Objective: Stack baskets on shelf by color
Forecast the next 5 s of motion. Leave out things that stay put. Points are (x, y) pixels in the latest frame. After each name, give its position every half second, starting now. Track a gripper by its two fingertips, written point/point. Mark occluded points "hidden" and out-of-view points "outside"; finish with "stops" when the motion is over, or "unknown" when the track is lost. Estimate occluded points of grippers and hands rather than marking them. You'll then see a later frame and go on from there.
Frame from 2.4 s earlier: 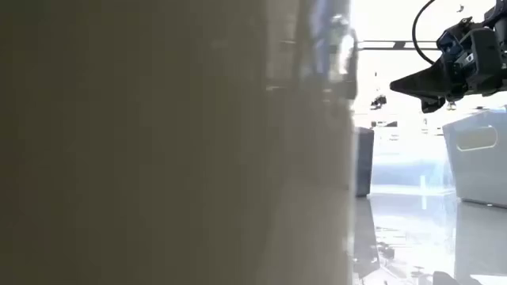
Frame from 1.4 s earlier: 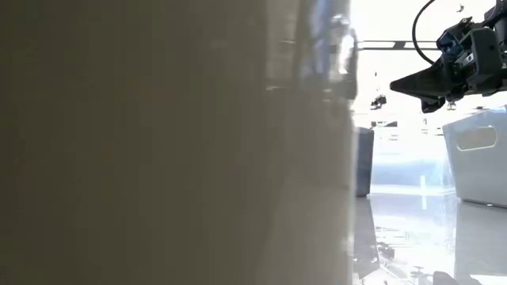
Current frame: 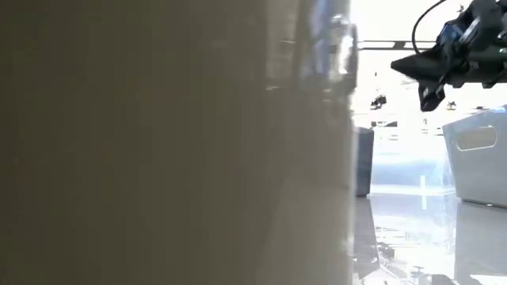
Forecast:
right gripper: (391, 66)/(392, 63) (385, 108)/(371, 90) outside outside outside outside outside outside outside outside outside

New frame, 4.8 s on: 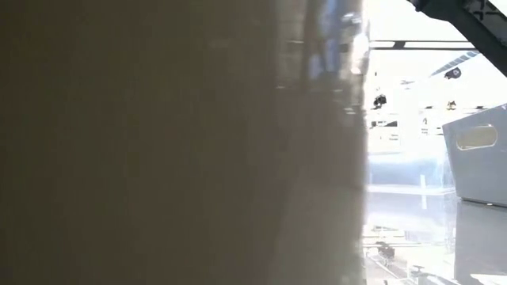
white plastic basket: (181, 142) (181, 142) (181, 142) (181, 142) (181, 142) (181, 142) (181, 142) (179, 142) (174, 142) (192, 142) (215, 142)

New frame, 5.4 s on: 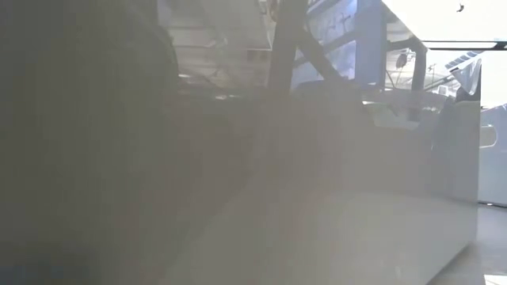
white plastic basket: (234, 142) (234, 142) (234, 142) (235, 142) (242, 142) (249, 142) stops
right gripper: outside (369, 84)/(357, 76) (380, 97)/(368, 89) (388, 107)/(376, 99) outside outside outside outside outside outside outside

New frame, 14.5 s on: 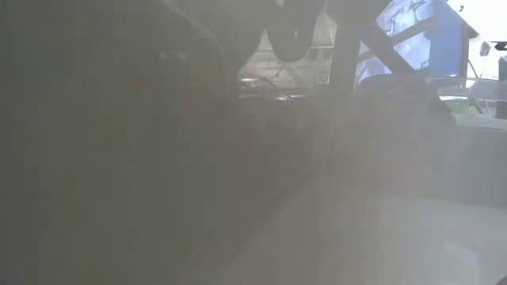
white plastic basket: (252, 142) (252, 142) (252, 142) (252, 142) (252, 142) (252, 142) (252, 142) (252, 142) (242, 138) (215, 125) (201, 150)

